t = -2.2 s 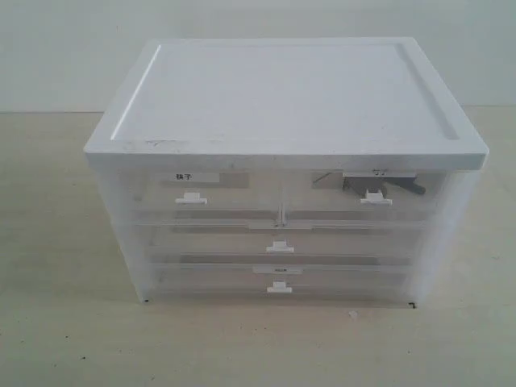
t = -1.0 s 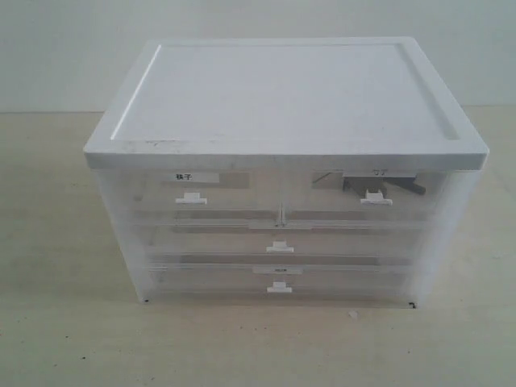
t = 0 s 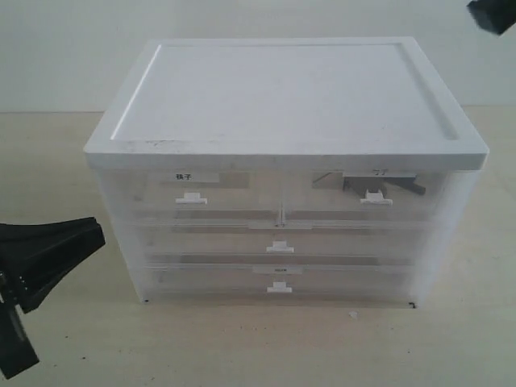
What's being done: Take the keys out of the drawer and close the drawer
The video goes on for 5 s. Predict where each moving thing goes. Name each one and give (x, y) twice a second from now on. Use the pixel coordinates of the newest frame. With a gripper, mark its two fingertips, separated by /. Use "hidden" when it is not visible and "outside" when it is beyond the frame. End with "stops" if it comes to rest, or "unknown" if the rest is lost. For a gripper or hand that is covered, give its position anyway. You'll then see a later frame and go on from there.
robot's left gripper: (101, 227)/(103, 229) (125, 219)/(127, 222) (128, 199)/(130, 202) (128, 200)/(130, 202) (133, 207)/(135, 209) (135, 210)/(137, 213) stops
robot's right gripper: outside (355, 130)/(367, 78) (400, 274)/(395, 227) (379, 246)/(377, 205) (379, 208)/(379, 201) (387, 205)/(387, 204) (389, 235)/(391, 208) (390, 219)/(395, 192) (385, 223)/(389, 195) (377, 217)/(381, 190) (383, 196)/(383, 195)

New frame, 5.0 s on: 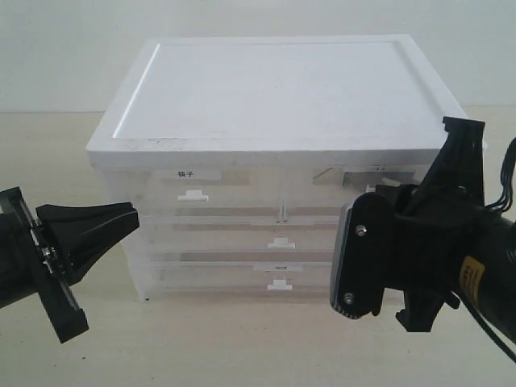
white translucent drawer cabinet: (284, 168) (287, 173) (295, 181) (304, 174) stops
small clear plastic drawer: (365, 187) (375, 204) (390, 224) (383, 233) (382, 254) (382, 263) stops
bunch of keys with blue fob: (374, 177) (381, 189) (397, 210) (393, 220) (389, 252) (386, 265) (384, 266) (384, 266) (385, 269) (385, 270) (383, 261)
robot's left gripper: (136, 211)/(138, 214) (135, 209)/(136, 211) (135, 209)/(136, 211) (161, 187)/(163, 190) (177, 182)/(179, 185) stops
robot's right gripper: (383, 196)/(383, 195) (394, 214)/(394, 212) (409, 254)/(409, 253) (395, 277)/(395, 276) (385, 309)/(385, 308) (388, 334)/(388, 327) (389, 195)/(429, 135) (383, 255)/(413, 208) (339, 275)/(364, 232) (356, 261)/(362, 251) (363, 247)/(364, 245)

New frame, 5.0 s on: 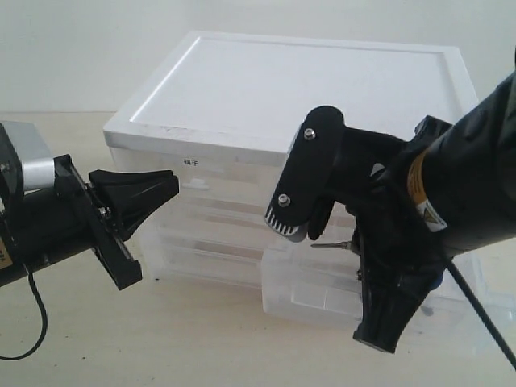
bunch of keys with blue fob: (383, 261) (383, 206) (301, 163) (249, 163) (256, 266) (265, 345) stops
robot's left gripper: (176, 179)/(178, 181) (177, 179)/(179, 182) (175, 180)/(177, 182) (100, 131)/(103, 134) (99, 132)/(102, 135) (102, 140)/(105, 142) (179, 278)/(180, 283) (228, 378)/(228, 383) (233, 364)/(233, 368) (245, 373)/(246, 376) (237, 338)/(238, 341)
robot's right gripper: (363, 247)/(364, 245) (387, 180)/(387, 179) (337, 119)/(338, 117) (243, 155)/(244, 155) (247, 163)/(249, 160) (238, 176)/(256, 149) (273, 82)/(299, 52) (343, 54)/(373, 24) (352, 56)/(382, 25) stops

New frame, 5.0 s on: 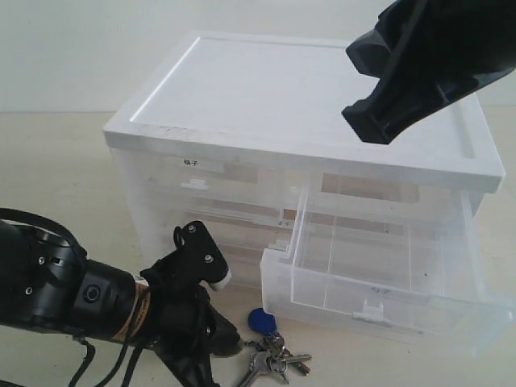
white translucent drawer cabinet: (305, 172) (309, 170) (311, 168) (311, 168) (312, 168) (313, 167) stops
small clear plastic drawer: (382, 264) (395, 261) (404, 258) (406, 258) (406, 255) (405, 249) (405, 242) (405, 241) (405, 239) (402, 217) (397, 205)
bunch of keys with blue fob: (264, 349) (265, 347) (266, 339) (265, 329) stops
robot's left gripper: (237, 338)/(238, 341) outside (254, 347)/(256, 350) (275, 318)/(277, 322) (325, 304)/(328, 308) (349, 268)/(351, 272) (382, 273)/(385, 277) (296, 243)/(298, 248) (91, 221)/(94, 226) (73, 213)/(75, 219) (73, 214)/(75, 219)
robot's right gripper: (354, 57)/(384, 27) (354, 58)/(385, 27) (354, 57)/(385, 28) (398, 14)/outside outside outside (410, 16)/outside (429, 186)/(430, 185) (415, 318)/(415, 318) (426, 244)/(426, 243) (415, 216)/(415, 215)

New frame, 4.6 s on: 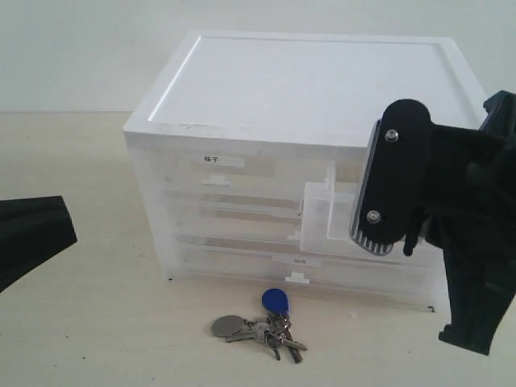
white translucent drawer cabinet: (315, 165) (315, 165) (315, 165) (315, 165) (316, 165) (316, 164) (316, 164) (316, 164) (304, 163) (279, 162) (259, 160)
small clear plastic drawer: (401, 211) (396, 203) (392, 195) (388, 188) (387, 187) (387, 186) (387, 186) (387, 186) (374, 185) (347, 183) (325, 181)
robot's left gripper: (73, 213)/(75, 219) (73, 216)/(76, 221) (75, 223)/(77, 228) (75, 223)/(77, 228) (73, 224)/(76, 229) outside/(1, 116) (7, 61)/(11, 61) (50, 69)/(53, 69) (74, 89)/(77, 89) (107, 81)/(110, 81) (82, 98)/(84, 98)
robot's right gripper: (422, 227)/(422, 226) (414, 200)/(414, 200) (399, 190)/(399, 190) (383, 223)/(383, 222) (386, 208)/(386, 208) (339, 163)/(339, 163) outside outside (476, 113)/(476, 113) (423, 99)/(423, 99) (421, 99)/(421, 99)

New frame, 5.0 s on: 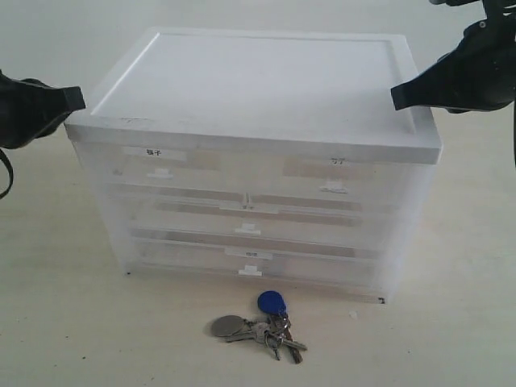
small clear plastic drawer: (325, 181) (331, 182) (338, 183) stops
robot's left gripper: (82, 98)/(84, 98) (98, 128)/(100, 127) (91, 161)/(93, 160) outside outside outside outside outside outside outside outside
robot's right gripper: (421, 99)/(421, 99) (414, 109)/(414, 109) (411, 105)/(411, 105) outside outside stops

